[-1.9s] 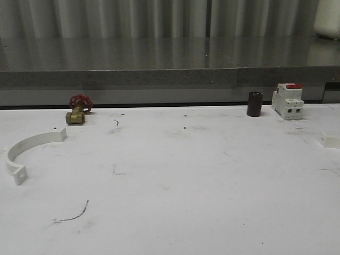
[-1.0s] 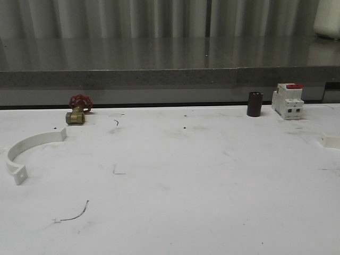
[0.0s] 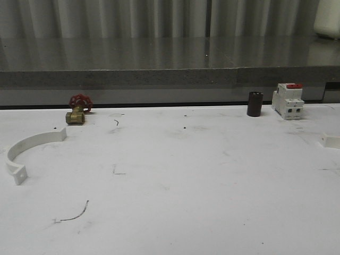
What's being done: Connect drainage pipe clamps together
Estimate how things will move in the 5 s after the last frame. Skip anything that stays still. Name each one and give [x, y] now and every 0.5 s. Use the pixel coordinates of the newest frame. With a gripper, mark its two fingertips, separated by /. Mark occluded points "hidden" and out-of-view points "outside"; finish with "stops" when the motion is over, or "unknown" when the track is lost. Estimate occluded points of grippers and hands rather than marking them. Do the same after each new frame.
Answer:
white half-ring pipe clamp: [34, 154] [34, 154] [34, 154] [34, 154] [34, 154] [37, 153] [67, 123] [153, 105] [176, 139] [186, 154] [188, 154]
robot's left gripper: outside outside outside outside [1, 154]/[23, 156] [11, 157]/[21, 158] [38, 129]/[47, 130] [133, 103]/[142, 104] [165, 141]/[176, 142] [162, 153]/[172, 153] [161, 154]/[172, 154]

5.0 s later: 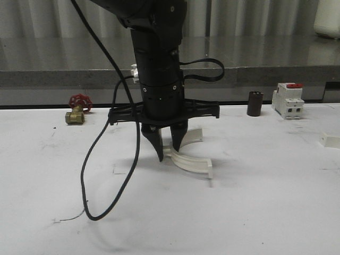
robot's left gripper: [161, 154]/[172, 154] [162, 154]/[173, 154] [163, 158]/[174, 157] [154, 136]/[176, 137] outside outside outside stops

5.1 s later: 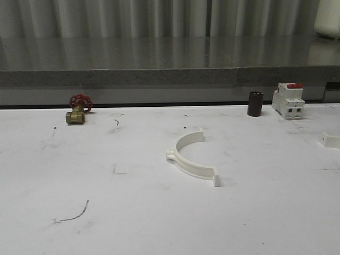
white half-ring pipe clamp: [330, 141] [332, 140] [333, 139] [310, 118] [271, 82] [247, 89] [237, 121] [232, 143] [230, 153] stops
robot's right gripper: outside outside outside outside [283, 68]/[296, 68] [261, 94]/[274, 95] [243, 124]/[256, 125] [244, 145]/[256, 145] [242, 150]/[254, 150] stops

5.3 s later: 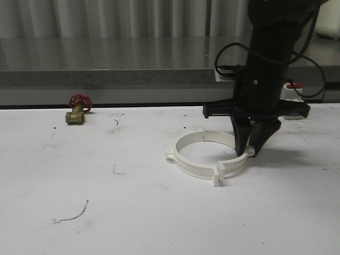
robot's right gripper: [240, 152]/[253, 152] [240, 152]/[252, 152] [239, 152]/[251, 152] [235, 152]/[252, 152] [235, 140]/[253, 140] [260, 58]/[278, 56] outside outside stops

